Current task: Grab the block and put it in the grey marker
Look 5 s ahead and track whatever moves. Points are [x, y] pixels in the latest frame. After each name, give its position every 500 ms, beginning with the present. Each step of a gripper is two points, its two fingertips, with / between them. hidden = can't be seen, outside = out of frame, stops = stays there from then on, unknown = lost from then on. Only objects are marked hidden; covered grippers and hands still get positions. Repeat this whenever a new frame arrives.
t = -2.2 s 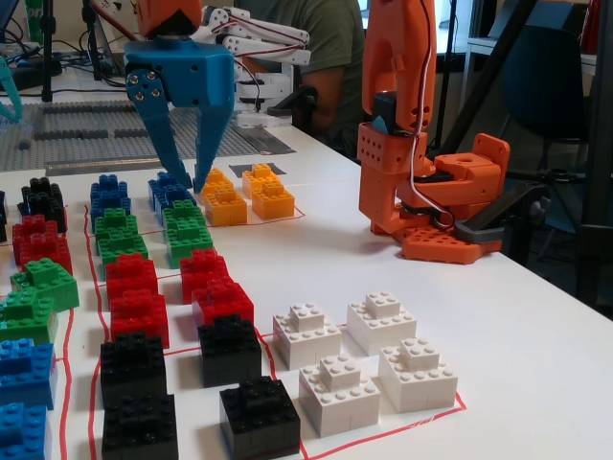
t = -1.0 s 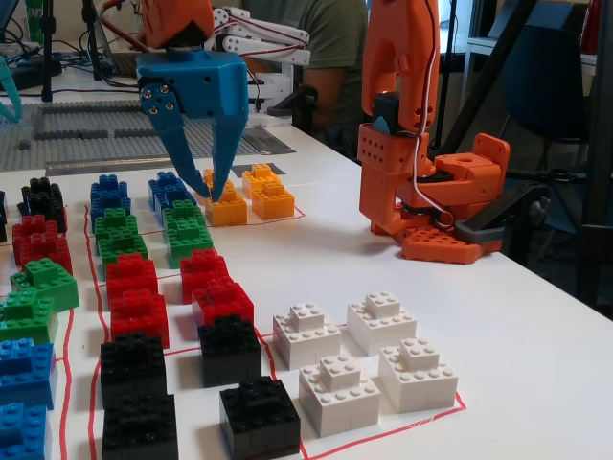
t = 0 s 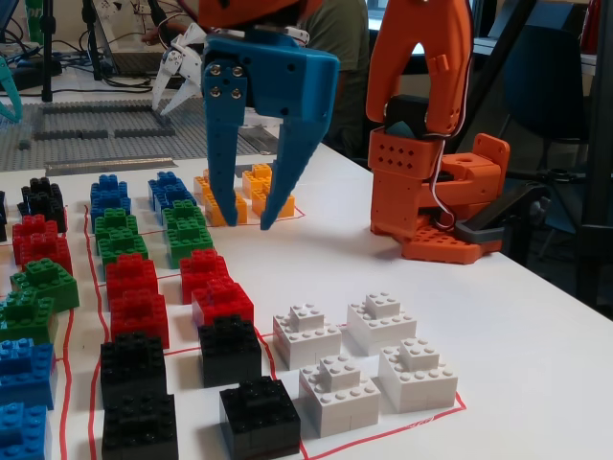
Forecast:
black lego block: [230, 351] [230, 351] [230, 351] [230, 351] [230, 351] [230, 351] [230, 351] [240, 349] [236, 263] [218, 158] [202, 126]
white lego block: [306, 337] [306, 337] [306, 337] [306, 337] [306, 337] [306, 337] [327, 332] stops
gripper: [262, 231]/[243, 229] [266, 258]/[227, 254] [262, 285]/[218, 282] [268, 313]/[217, 311] [267, 328]/[210, 326] [265, 334]/[208, 332] [266, 358]/[210, 357] [269, 365]/[229, 366] [263, 288]/[222, 288] [249, 176]/[217, 176] [216, 149]/[190, 151]

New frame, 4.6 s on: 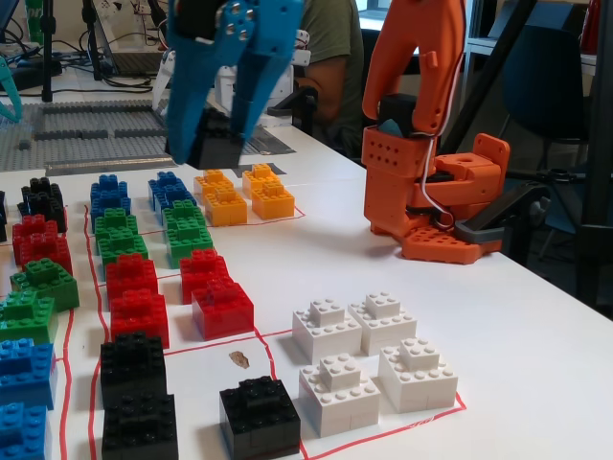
black lego block: [214, 140] [199, 123] [218, 134] [237, 146] [251, 154] [260, 156] [259, 157] [255, 159] stops
gripper: [232, 169]/[202, 169] [215, 141]/[189, 142] [237, 158]/[216, 159] [251, 162]/[232, 162] [263, 160]/[245, 161] [273, 165]/[256, 166] [270, 167]/[252, 167] [273, 168]/[253, 169] [266, 169]/[240, 170] [260, 137]/[229, 137] [235, 111]/[204, 106]

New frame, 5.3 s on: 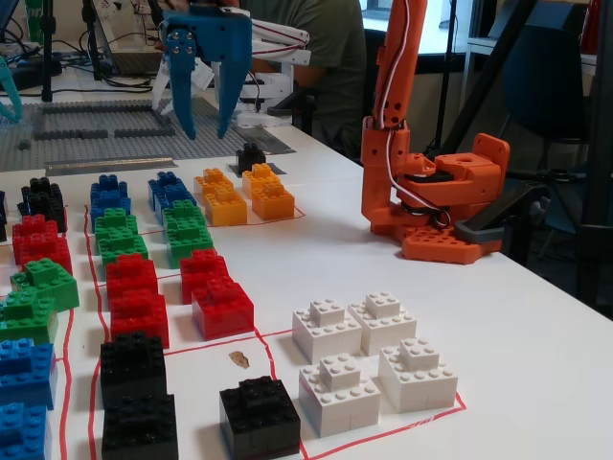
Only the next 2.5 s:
gripper: [218, 142]/[201, 142] [222, 165]/[220, 165] [223, 171]/[221, 171] [222, 170]/[220, 170] [224, 174]/[222, 174] [225, 177]/[223, 178]

